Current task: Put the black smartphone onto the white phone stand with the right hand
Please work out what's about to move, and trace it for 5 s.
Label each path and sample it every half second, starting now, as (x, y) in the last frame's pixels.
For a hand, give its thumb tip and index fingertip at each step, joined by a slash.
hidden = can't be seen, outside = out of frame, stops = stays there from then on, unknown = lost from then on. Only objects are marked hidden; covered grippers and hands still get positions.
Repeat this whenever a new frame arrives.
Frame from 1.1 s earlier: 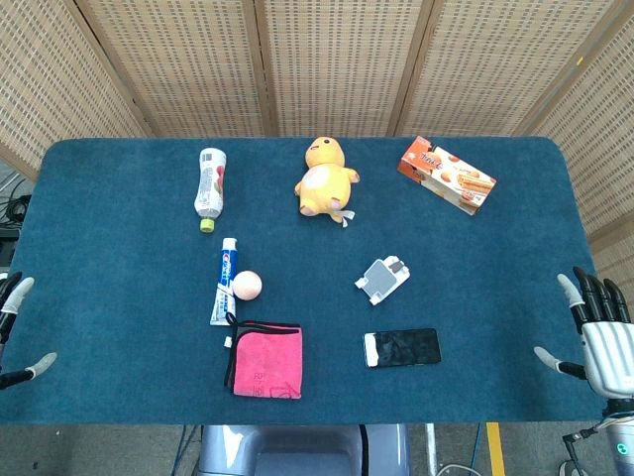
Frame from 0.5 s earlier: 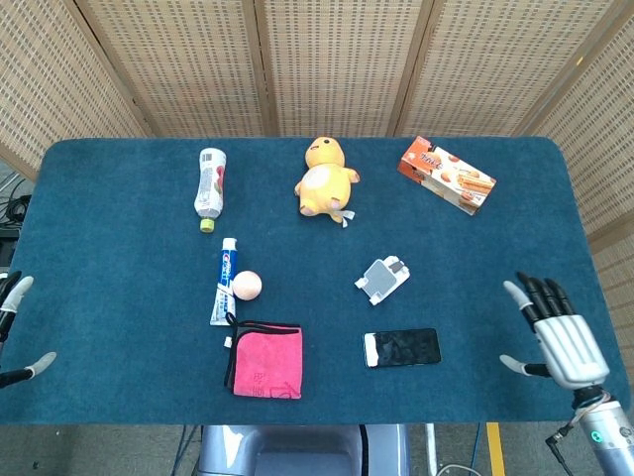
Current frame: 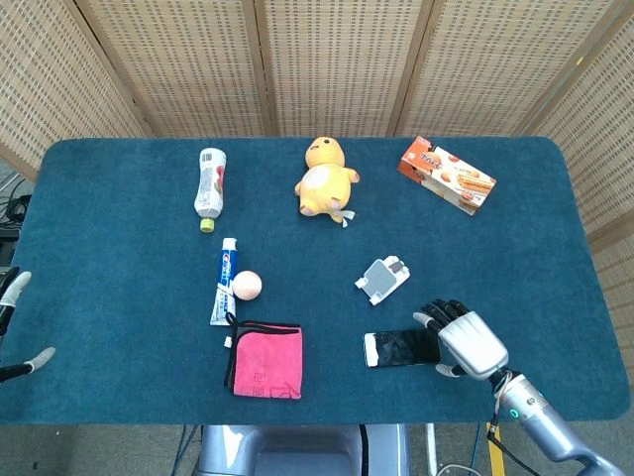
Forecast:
black smartphone: (402, 348) (402, 348) (402, 348) (402, 348) (402, 348) (400, 350) (395, 353) (400, 322) (398, 285) (399, 267) (398, 264)
right hand: (437, 367)/(414, 315) (425, 371)/(402, 323) (416, 374)/(395, 327) (412, 374)/(391, 327) (407, 370)/(388, 324) (403, 370)/(384, 326) (399, 373)/(380, 330) (405, 343)/(383, 305) (401, 306)/(371, 279) (407, 287)/(365, 264) (411, 281)/(364, 258)

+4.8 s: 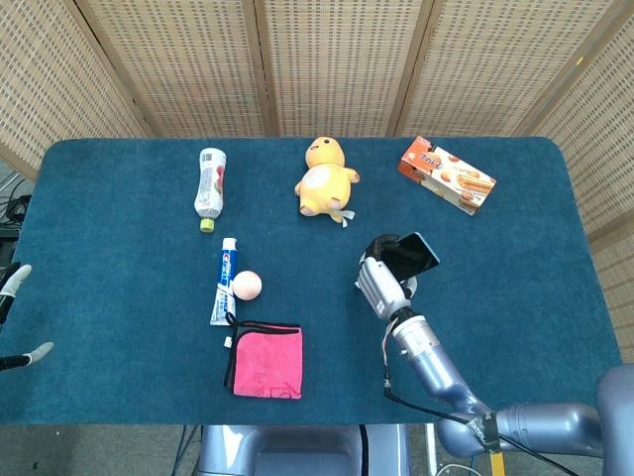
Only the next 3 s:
black smartphone: (401, 261) (392, 270) (384, 277) (382, 279) (380, 281) (383, 272) (384, 271)
right hand: (413, 279)/(364, 259) (407, 284)/(365, 258) (401, 288)/(360, 265) (399, 290)/(357, 271) (398, 292)/(356, 273) (392, 289)/(360, 270) (391, 289)/(357, 268)

